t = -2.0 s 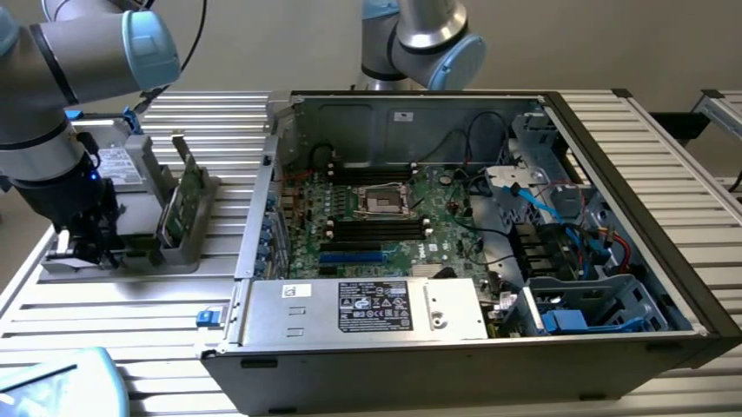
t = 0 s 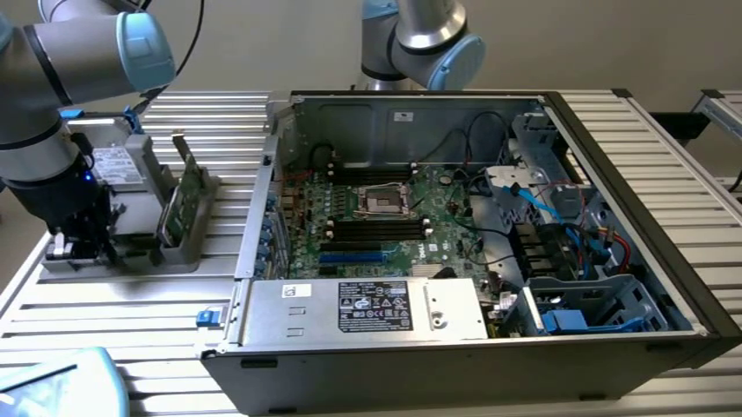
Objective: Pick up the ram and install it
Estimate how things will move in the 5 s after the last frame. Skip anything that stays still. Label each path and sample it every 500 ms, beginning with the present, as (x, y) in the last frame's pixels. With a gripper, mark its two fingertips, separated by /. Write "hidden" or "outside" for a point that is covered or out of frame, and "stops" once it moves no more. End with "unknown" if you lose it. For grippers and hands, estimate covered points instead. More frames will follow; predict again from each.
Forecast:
green RAM stick: (103, 258) (103, 258) (103, 258) (103, 258) (103, 258) (101, 257) (98, 254) (94, 249) (88, 242) (88, 235) (87, 227)
gripper: (105, 257)/(104, 261) (105, 257)/(104, 260) (105, 257)/(104, 260) (105, 257)/(104, 260) (104, 257)/(103, 259) (102, 254)/(101, 256) (99, 251)/(99, 254) (96, 248)/(95, 250) (89, 240)/(88, 243) (83, 232)/(81, 234) (85, 224)/(84, 227)

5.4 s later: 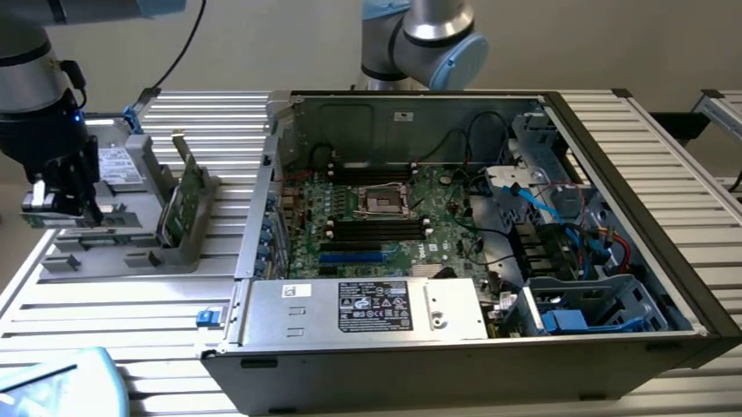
green RAM stick: (87, 221) (92, 213) (98, 204) (101, 194) (105, 183) (110, 171) (119, 162) (132, 153) (145, 144) (163, 137) (185, 131)
gripper: (90, 219)/(89, 221) (99, 212)/(97, 214) (106, 203)/(105, 205) (111, 192)/(110, 195) (116, 182)/(115, 184) (123, 171)/(122, 173) (132, 160)/(131, 162) (142, 149)/(141, 151) (159, 140)/(158, 143) (179, 135)/(179, 138) (200, 131)/(200, 133)

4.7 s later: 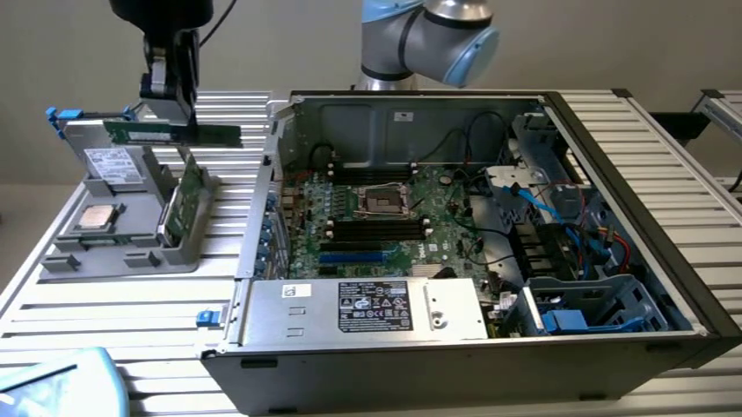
green RAM stick: (173, 134) (194, 129) (215, 124) (239, 119) (263, 116) (286, 115) (308, 114) (330, 114) (351, 115) (365, 118) (375, 120)
gripper: (188, 134)/(187, 136) (209, 129)/(208, 132) (230, 124)/(229, 127) (255, 119)/(255, 121) (277, 117)/(277, 119) (298, 116)/(298, 118) (320, 114)/(320, 117) (341, 113)/(342, 116) (362, 114)/(363, 116) (382, 119)/(383, 122) (389, 121)/(390, 123)

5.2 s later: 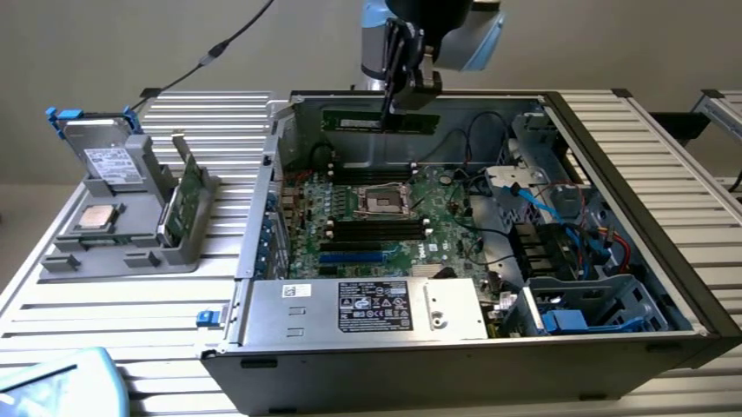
green RAM stick: (379, 122) (380, 123) (382, 124) (383, 125) (385, 127) (386, 129) (387, 130) stops

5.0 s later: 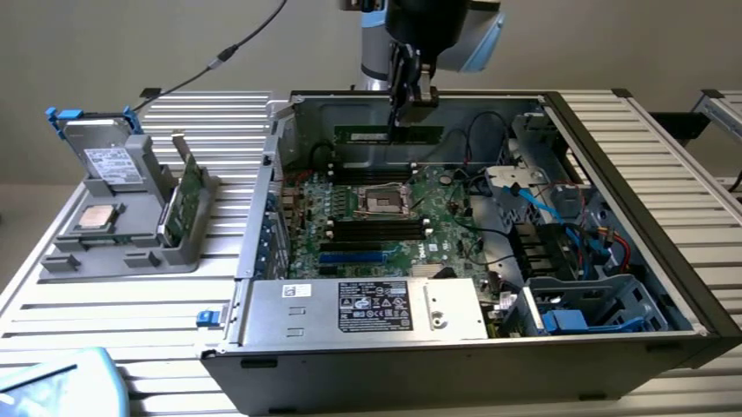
green RAM stick: (388, 134) (387, 141) (386, 147) (385, 154) (384, 160) (384, 167) (382, 173) (381, 181) (380, 189) (380, 196) (381, 201)
gripper: (396, 134)/(396, 136) (395, 140)/(395, 142) (394, 146)/(394, 148) (393, 153)/(393, 155) (392, 159)/(393, 162) (391, 166)/(391, 168) (388, 171)/(388, 173) (387, 179)/(387, 181) (387, 189)/(387, 191) (387, 196)/(387, 198) (386, 200)/(387, 203)

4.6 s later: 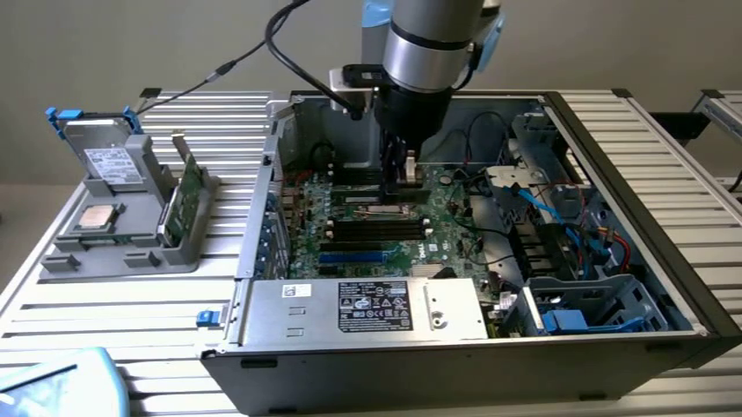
green RAM stick: (380, 197) (381, 202) (381, 206) (381, 211) (381, 214) (381, 218) (381, 219) stops
gripper: (387, 197)/(387, 199) (386, 201)/(387, 204) (387, 206)/(387, 208) (387, 210)/(387, 213) (388, 214)/(388, 217) (388, 217)/(388, 219) (388, 216)/(388, 219) (389, 218)/(390, 220) stops

